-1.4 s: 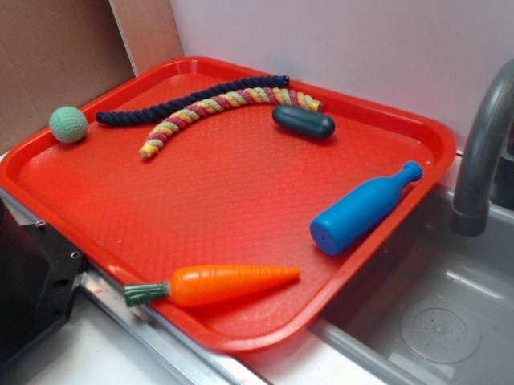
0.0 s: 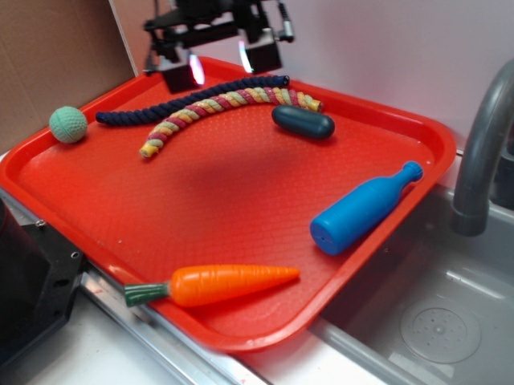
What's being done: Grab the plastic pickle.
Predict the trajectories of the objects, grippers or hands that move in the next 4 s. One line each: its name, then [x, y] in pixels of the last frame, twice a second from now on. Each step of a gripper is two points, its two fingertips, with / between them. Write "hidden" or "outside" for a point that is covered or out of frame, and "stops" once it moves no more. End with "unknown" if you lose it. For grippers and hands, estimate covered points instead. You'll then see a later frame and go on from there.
dark green plastic pickle: [303, 122] [303, 122] [306, 117] [306, 112] [306, 111] [307, 111] [310, 113] [310, 113] [243, 81]
robot's right gripper: [203, 92]/[266, 74] [257, 110]/[316, 98] [250, 138]/[308, 127] [254, 146]/[310, 137] [248, 142]/[304, 138] [249, 105]/[300, 112] [297, 99]/[338, 112] [304, 115]/[343, 131] [257, 112]/[295, 118]

